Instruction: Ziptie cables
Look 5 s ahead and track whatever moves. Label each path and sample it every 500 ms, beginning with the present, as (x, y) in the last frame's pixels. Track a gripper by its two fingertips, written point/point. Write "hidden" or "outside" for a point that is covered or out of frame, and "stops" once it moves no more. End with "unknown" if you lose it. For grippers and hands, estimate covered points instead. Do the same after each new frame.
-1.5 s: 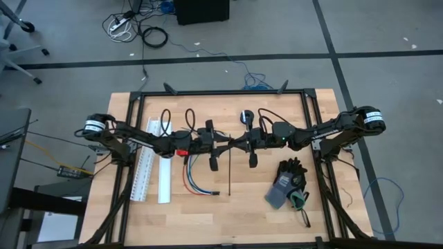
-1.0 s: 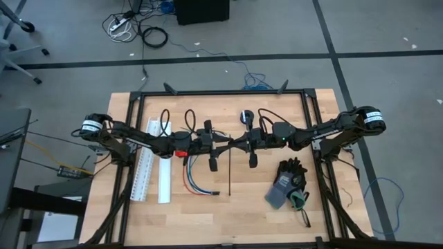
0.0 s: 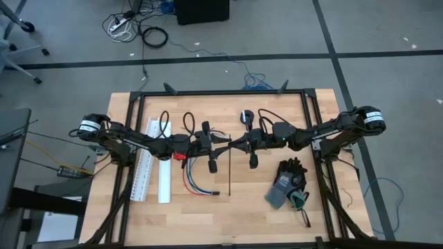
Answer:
black zip tie: (230, 141) (229, 141) (228, 140) (223, 136) (216, 130) (218, 131) (224, 132) (230, 135) (234, 137) stops
robot's left gripper: (232, 141)/(233, 146) (232, 142)/(232, 144) (232, 142)/(232, 142) (228, 137)/(228, 137) (224, 140)/(224, 140) (224, 154)/(224, 154) (233, 156)/(233, 156) (240, 166)/(240, 166) stops
robot's right gripper: (228, 144)/(228, 144) (228, 144)/(228, 144) (228, 145)/(228, 144) (229, 147)/(229, 136) (229, 137)/(230, 131) (229, 138)/(229, 138) (229, 138)/(231, 138) (230, 129)/(232, 129) (232, 122)/(233, 121) (233, 119)/(234, 119) (227, 119)/(227, 119)

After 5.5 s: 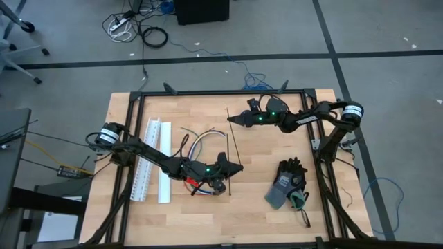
black zip tie: (234, 138) (234, 138) (234, 137) (233, 139) (231, 149) (230, 159) (229, 169) stops
robot's left gripper: (243, 167)/(243, 167) (243, 168)/(243, 168) (243, 168)/(243, 168) (243, 169)/(243, 169) (226, 162)/(226, 162) (220, 166)/(220, 166) (226, 172)/(226, 172) stops
robot's right gripper: (228, 119)/(228, 119) (228, 117)/(228, 117) (228, 116)/(228, 116) (226, 121)/(226, 121) (223, 132)/(223, 132) (225, 144)/(225, 144) (227, 156)/(227, 156) (229, 160)/(229, 160) stops

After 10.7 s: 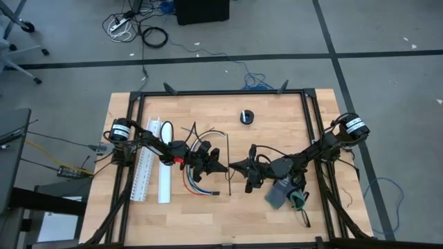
black zip tie: (230, 172) (230, 172) (230, 172) (230, 172) (229, 171) (229, 169) (229, 164) (227, 157) (226, 152) stops
robot's left gripper: (227, 171)/(227, 171) (228, 171)/(228, 171) (228, 171)/(228, 171) (229, 171)/(229, 171) (228, 171)/(228, 171) (228, 169)/(228, 169) (229, 167)/(229, 167) (225, 160)/(225, 160) (225, 151)/(225, 151) (230, 152)/(230, 152) (229, 152)/(229, 152)
robot's right gripper: (229, 165)/(229, 165) (229, 166)/(229, 166) (229, 167)/(229, 167) (227, 168)/(227, 168) (226, 170)/(226, 170) (226, 168)/(226, 164) (228, 169)/(230, 158) (231, 170)/(233, 158) (228, 165)/(230, 152) (226, 158)/(227, 150) (227, 155)/(227, 153)

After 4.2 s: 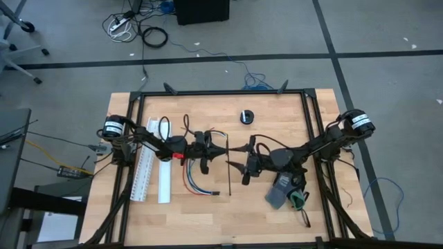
black zip tie: (227, 150) (228, 151) (228, 153) (226, 157) (227, 159) (230, 163) (230, 165) (230, 164) (230, 163) stops
robot's left gripper: (228, 151)/(228, 151) (229, 152)/(229, 152) (229, 153)/(229, 153) (229, 155)/(229, 157) (229, 155)/(229, 157) (228, 156)/(227, 161) (228, 154)/(227, 159) (231, 152)/(231, 158) (233, 151)/(232, 156) stops
robot's right gripper: (226, 161)/(228, 150) (226, 157)/(227, 152) (227, 152)/(227, 152) stops

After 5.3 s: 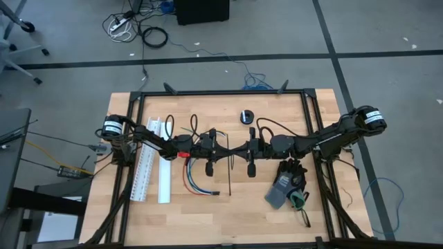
black zip tie: (233, 160) (232, 159) (231, 158) (231, 158) (233, 158) (240, 149) (244, 140) (246, 134) (247, 130) stops
robot's left gripper: (233, 153)/(233, 154) (233, 153)/(233, 155) (233, 154)/(233, 155) (233, 154)/(233, 155) (232, 152)/(232, 155) (232, 148)/(232, 154) (228, 146)/(228, 151) (228, 145)/(229, 150) (228, 145)/(228, 150) (228, 145)/(228, 150) (229, 149)/(228, 154)
robot's right gripper: (229, 151)/(229, 151) (229, 149)/(229, 149) (229, 149)/(229, 149) (229, 149)/(229, 149) (230, 148)/(230, 148) (235, 137)/(235, 137) (250, 114)/(250, 114) (248, 112)/(248, 112) (247, 109)/(247, 109) (244, 112)/(246, 110) (236, 129)/(237, 124)

